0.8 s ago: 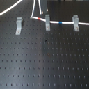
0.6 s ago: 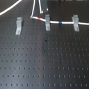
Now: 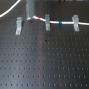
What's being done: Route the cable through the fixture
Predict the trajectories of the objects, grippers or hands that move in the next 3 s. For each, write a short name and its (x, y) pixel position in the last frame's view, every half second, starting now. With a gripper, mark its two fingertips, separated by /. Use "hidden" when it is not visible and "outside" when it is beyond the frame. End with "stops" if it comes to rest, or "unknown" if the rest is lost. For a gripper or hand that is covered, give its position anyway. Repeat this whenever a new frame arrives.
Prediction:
white cable with red and blue marks: (36, 18) (37, 17) (37, 18) (38, 18) (38, 18) stops
robot gripper: outside (22, 7)/(22, 5) (20, 12)/(20, 10) (17, 18)/(17, 16) (15, 20)/(15, 17) (15, 21)/(14, 19) (14, 23)/(13, 21)

